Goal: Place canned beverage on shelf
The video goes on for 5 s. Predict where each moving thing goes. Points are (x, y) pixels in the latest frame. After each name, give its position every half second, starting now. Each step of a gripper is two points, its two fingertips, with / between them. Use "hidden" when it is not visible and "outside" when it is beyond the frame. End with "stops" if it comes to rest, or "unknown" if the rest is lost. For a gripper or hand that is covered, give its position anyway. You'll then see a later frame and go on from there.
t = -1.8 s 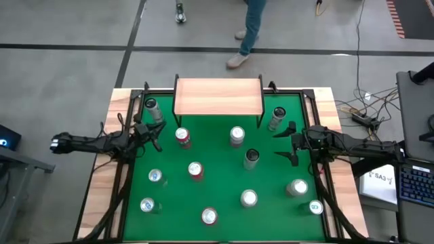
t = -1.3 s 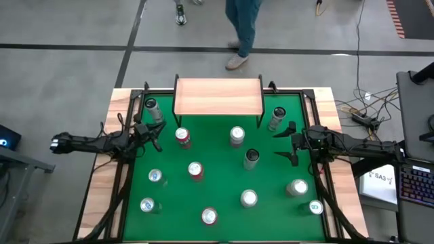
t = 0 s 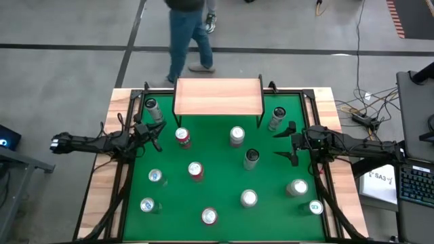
robot's left gripper: (166, 122)/(166, 122) (166, 122)/(166, 122) (166, 122)/(166, 122) (166, 122)/(166, 122) (166, 122)/(166, 122) (166, 122)/(166, 122) (165, 121)/(165, 121) (164, 123)/(164, 123) (176, 126)/(176, 126) (179, 135)/(179, 135) (178, 156)/(178, 156)
robot's right gripper: (272, 154)/(271, 140) (272, 154)/(271, 140) (272, 154)/(271, 140) (272, 154)/(271, 140) (272, 154)/(271, 140) (272, 153)/(271, 139) (269, 146)/(270, 135) (271, 140)/(268, 126) (260, 136)/(259, 123) (248, 157)/(245, 142) (235, 173)/(232, 157)

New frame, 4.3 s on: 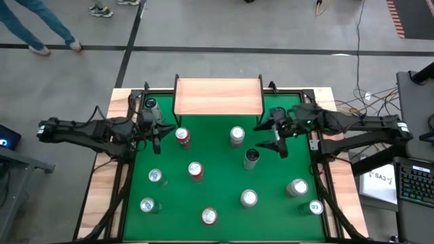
robot's left gripper: (177, 128)/(177, 128) (180, 151)/(180, 151) (179, 161)/(179, 161) (182, 165)/(182, 165) (182, 162)/(182, 162) (181, 161)/(181, 161) (182, 162)/(182, 162) (182, 161)/(182, 161) (180, 160)/(180, 160) (173, 154)/(173, 154) (173, 154)/(173, 154)
robot's right gripper: (253, 147)/(250, 133) (239, 167)/(235, 152) (233, 184)/(229, 168) (232, 198)/(230, 183) (225, 201)/(223, 186) (213, 203)/(210, 186) (209, 207)/(208, 189) (217, 217)/(215, 198) (215, 217)/(214, 198) (209, 213)/(206, 193) (206, 214)/(203, 195)

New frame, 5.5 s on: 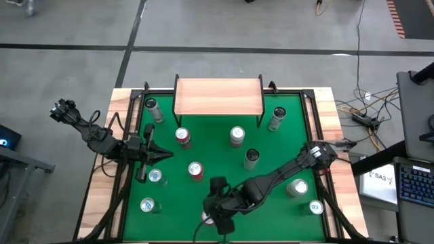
red soda can: (210, 217) (210, 217) (210, 217) (210, 217) (210, 217) hidden hidden hidden hidden (208, 155) (218, 108)
robot's left gripper: (173, 155)/(173, 155) (174, 155)/(174, 155) (174, 155)/(174, 155) (174, 155)/(174, 155) (174, 155)/(174, 155) (174, 155)/(174, 155) (174, 155)/(174, 155) (174, 155)/(174, 155) (174, 156)/(174, 156) (175, 150)/(175, 150) (180, 126)/(180, 126)
robot's right gripper: (210, 217)/(208, 199) (207, 223)/(206, 204) (205, 224)/(201, 206) (205, 225)/(202, 204) (209, 225)/(206, 204) (212, 224)/(209, 204) (208, 225)/(205, 206) (206, 221)/(204, 206) (206, 209)/(204, 192) (206, 162)/(205, 146) (218, 104)/(218, 91)

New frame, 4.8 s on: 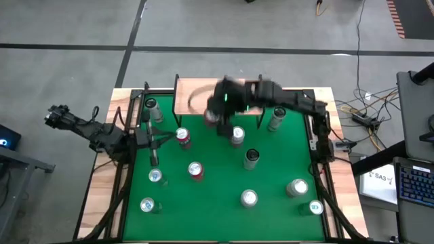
red soda can: (212, 117) (228, 95) (227, 97) (224, 96) (223, 95) (223, 96) (223, 97) (224, 94) (224, 94) hidden (224, 94)
robot's right gripper: (211, 120)/(211, 105) (226, 98)/(225, 86) (224, 100)/(224, 88) (219, 97)/(220, 85) (219, 98)/(221, 86) (220, 100)/(222, 88) (219, 98)/(222, 85) (216, 87)/(221, 75) (208, 92)/(214, 76) (217, 120)/(219, 110) (226, 102)/(226, 102)

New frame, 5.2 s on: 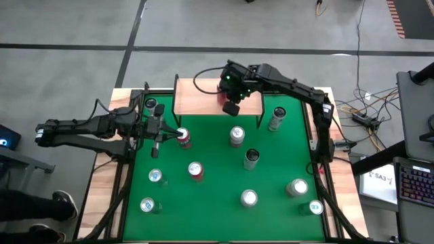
red soda can: (224, 94) (223, 89) (221, 89) (210, 91) (204, 95) (203, 96) (199, 97) (197, 97) (196, 97) (194, 97) (192, 98)
robot's right gripper: (228, 97)/(228, 97) (233, 86)/(233, 86) (229, 82)/(229, 82) (214, 82)/(214, 82) (208, 84)/(208, 84) (216, 88)/(216, 88) (205, 88)/(205, 88) (212, 92)/(212, 92) (206, 96)/(206, 96) (203, 92)/(203, 92) (200, 91)/(200, 91)

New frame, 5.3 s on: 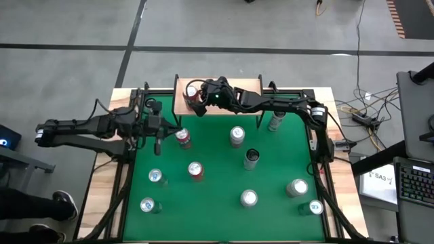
red soda can: (191, 98) (190, 99) (190, 99) (189, 98) (187, 98) (184, 99) stops
robot's left gripper: (182, 127)/(182, 127) (174, 121)/(174, 121) (174, 124)/(174, 124) (175, 124)/(175, 124) (175, 124)/(175, 124) (175, 124)/(175, 124) (174, 123)/(174, 123) (171, 120)/(171, 120) (176, 132)/(176, 132) (179, 132)/(179, 132) (180, 131)/(180, 131)
robot's right gripper: (198, 91)/(198, 91) (200, 90)/(200, 90) (198, 103)/(198, 103) (196, 100)/(196, 100) (195, 92)/(195, 92) (193, 91)/(193, 91) (194, 91)/(194, 91) (196, 105)/(196, 105) (206, 130)/(206, 130) (224, 150)/(224, 150) (256, 152)/(256, 152)

